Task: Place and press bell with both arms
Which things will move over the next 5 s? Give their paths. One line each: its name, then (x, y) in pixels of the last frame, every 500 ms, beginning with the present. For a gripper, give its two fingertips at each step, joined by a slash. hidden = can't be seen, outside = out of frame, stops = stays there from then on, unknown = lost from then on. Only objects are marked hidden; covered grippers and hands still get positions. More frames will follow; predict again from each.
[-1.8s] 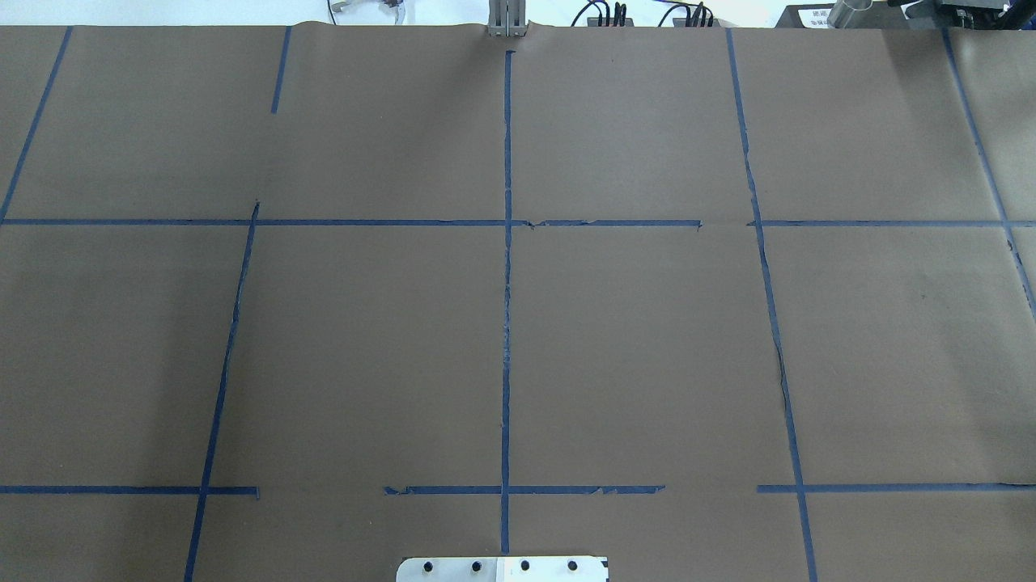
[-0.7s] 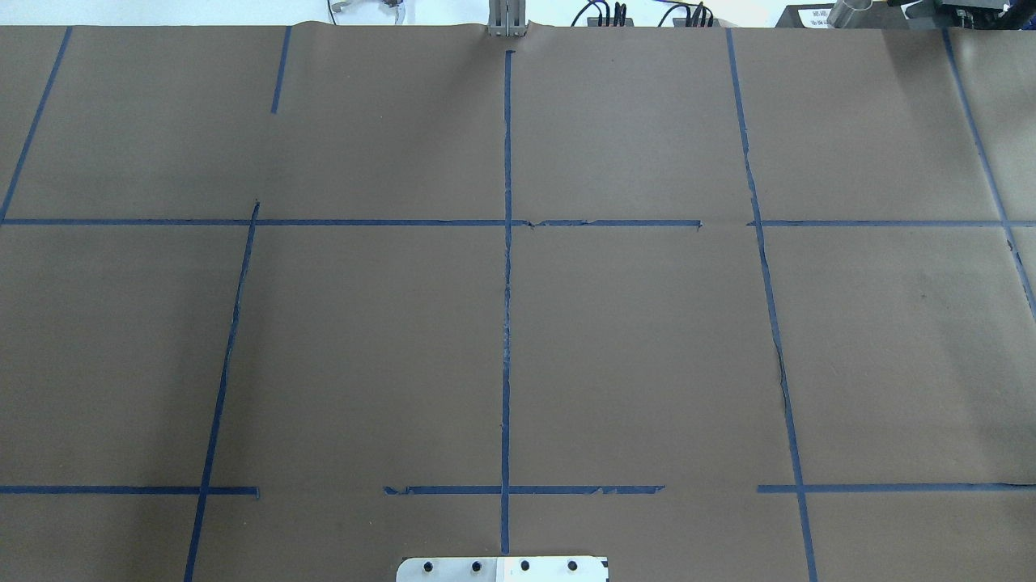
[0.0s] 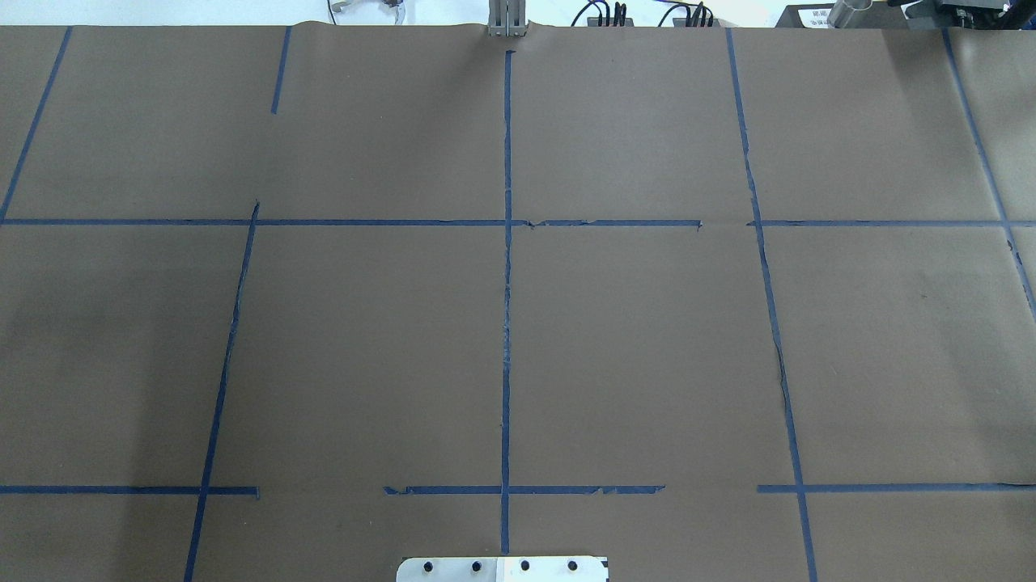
light blue bell: hidden hidden hidden hidden hidden hidden hidden hidden (21, 291) (140, 268) (307, 239)
robot's left gripper: outside outside outside outside outside outside outside outside outside/(7, 330) (100, 245)/(141, 254) (297, 238)/(338, 241)

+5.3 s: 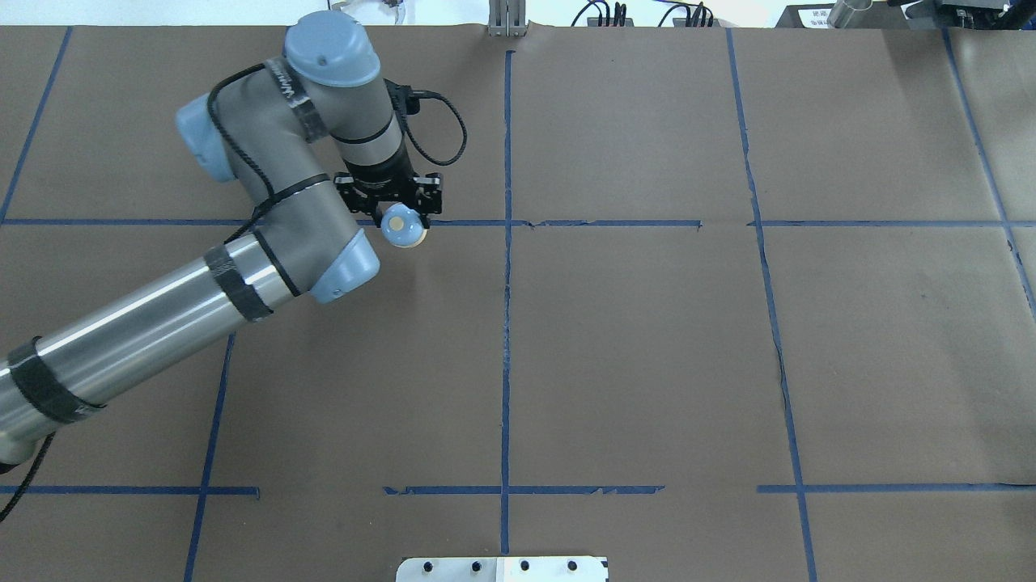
light blue bell: (403, 225) (484, 222) (510, 226) stops
robot's left gripper: (383, 226)/(424, 227) (474, 219)/(513, 217) (492, 229)/(531, 227) (484, 220)/(539, 217) (402, 196)/(462, 199) (200, 184)/(264, 198) outside/(35, 199) outside outside stops
robot's right gripper: outside outside outside outside outside outside (884, 223)/(939, 211) (697, 225)/(757, 217) (550, 234)/(612, 233) (483, 230)/(534, 230) (512, 216)/(515, 216)

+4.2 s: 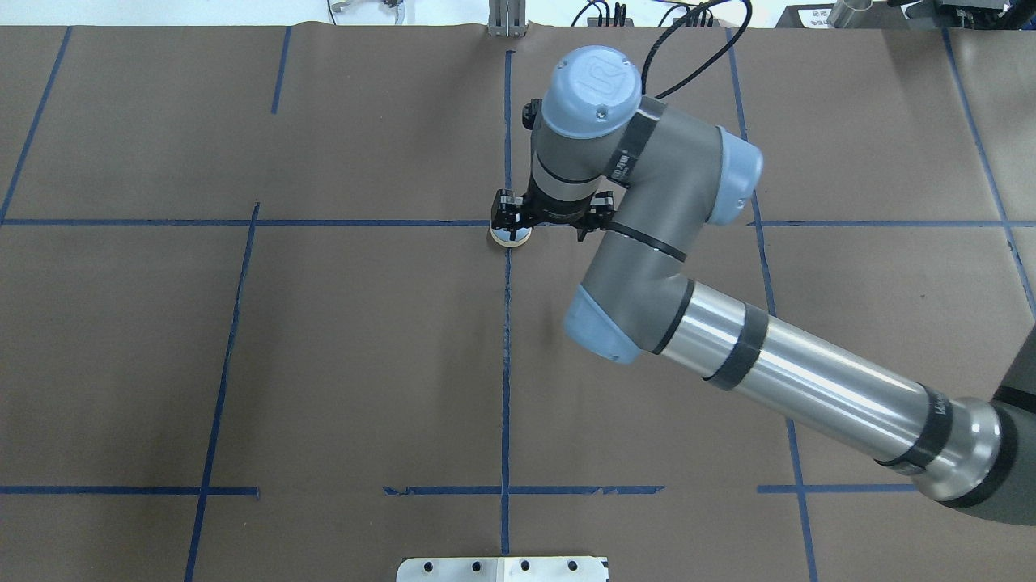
robot's right gripper: (515, 234)/(576, 234) (485, 227)/(528, 226) (516, 213)/(516, 213) (511, 208)/(511, 208) (515, 212)/(515, 212) (499, 200)/(499, 200) (522, 171)/(528, 171) (642, 133)/(692, 131) (866, 154)/(924, 135) outside outside

